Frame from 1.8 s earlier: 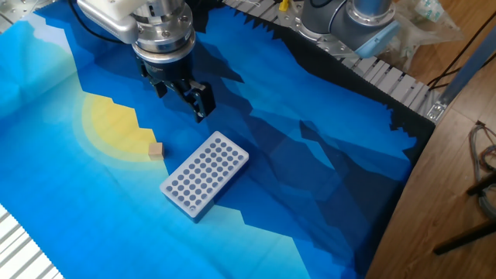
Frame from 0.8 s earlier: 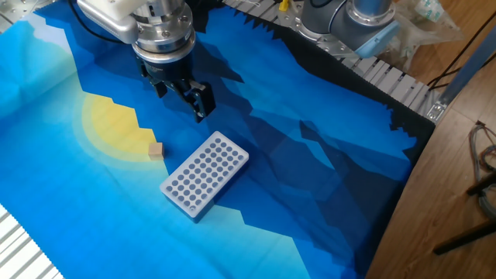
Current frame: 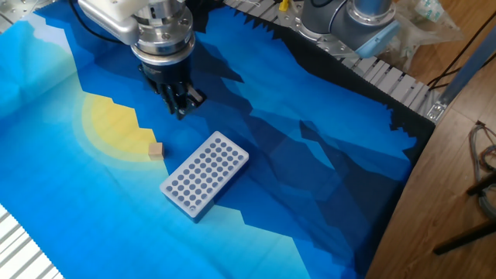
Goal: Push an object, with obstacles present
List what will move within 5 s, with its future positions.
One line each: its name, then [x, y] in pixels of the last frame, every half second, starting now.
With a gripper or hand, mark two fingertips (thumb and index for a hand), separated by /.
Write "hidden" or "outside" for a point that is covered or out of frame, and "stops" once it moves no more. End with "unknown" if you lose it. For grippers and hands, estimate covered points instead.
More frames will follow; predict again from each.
gripper: [179, 109]/[178, 109] [179, 109]/[179, 109] [181, 112]/[181, 112] [183, 112]/[182, 112] [182, 101]/[182, 101] [167, 106]/[167, 105] [151, 124]/[151, 124] [155, 124]/[155, 124] [161, 133]/[161, 133] [164, 140]/[163, 140] [163, 147]/[163, 146]

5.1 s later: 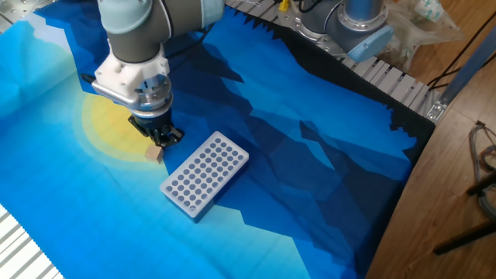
small wooden cube: [154, 153] [151, 157] [148, 160] [144, 165] [133, 177] [126, 183] [124, 184] [124, 184] [131, 189] [141, 200] [150, 209]
gripper: [163, 147]/[162, 147] [158, 150]/[157, 150] [158, 151]/[157, 151] [154, 157]/[153, 157] [147, 170]/[146, 169] [140, 176]/[140, 176] [117, 163]/[116, 163] [108, 170]/[108, 170] [124, 181]/[123, 181] [134, 191]/[134, 191] [144, 202]/[144, 201]

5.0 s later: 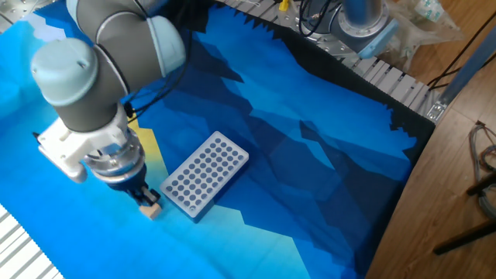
small wooden cube: [150, 209] [160, 220] [174, 234] [184, 241] [191, 246] [193, 246] [193, 246] [193, 246] [193, 249] [193, 253] [194, 254]
gripper: [145, 202]/[144, 202] [154, 212]/[154, 211] [167, 224]/[167, 224] [179, 232]/[179, 232] [188, 235]/[188, 235] [188, 235]/[188, 235] [181, 222]/[180, 222] [191, 223]/[190, 223] [194, 231]/[194, 231] [202, 241]/[201, 240] [198, 232]/[198, 231]

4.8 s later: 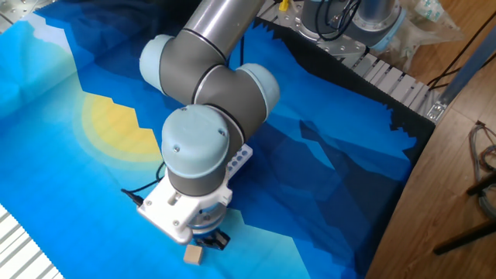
white test tube rack: [208, 171] [208, 171] [208, 171] [208, 171] [174, 173] [157, 182] [146, 193] [135, 205] stops
human hand: outside outside outside [277, 184]/[267, 157] [222, 183]/[212, 162] [219, 197]/[209, 179] [234, 215]/[223, 200] [248, 232]/[237, 221] [251, 234]/[243, 227] [252, 226]/[248, 222] [253, 220]/[252, 216]
gripper: [201, 238]/[201, 238] [192, 231]/[191, 230] [192, 231]/[191, 231] [190, 240]/[190, 240] [184, 247]/[183, 247] [173, 271]/[173, 271] outside [188, 269]/[187, 269] [199, 254]/[199, 254] [206, 247]/[205, 246] [191, 238]/[191, 238]

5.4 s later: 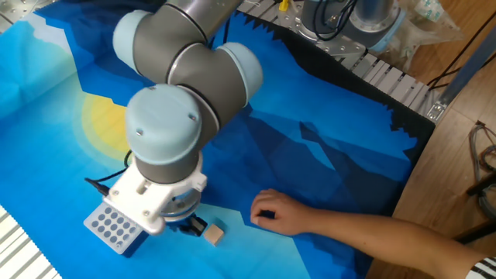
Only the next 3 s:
human hand: [253, 220]/[252, 216] [253, 220]/[252, 216] [253, 221]/[252, 217] [249, 225]/[246, 219] [239, 234]/[231, 225] [229, 243]/[215, 231] [222, 248]/[206, 235]
gripper: [177, 224]/[177, 223] [180, 236]/[179, 236] [170, 232]/[169, 232] [152, 189]/[151, 189] [151, 178]/[151, 177] [166, 171]/[165, 171] [171, 168]/[170, 168]

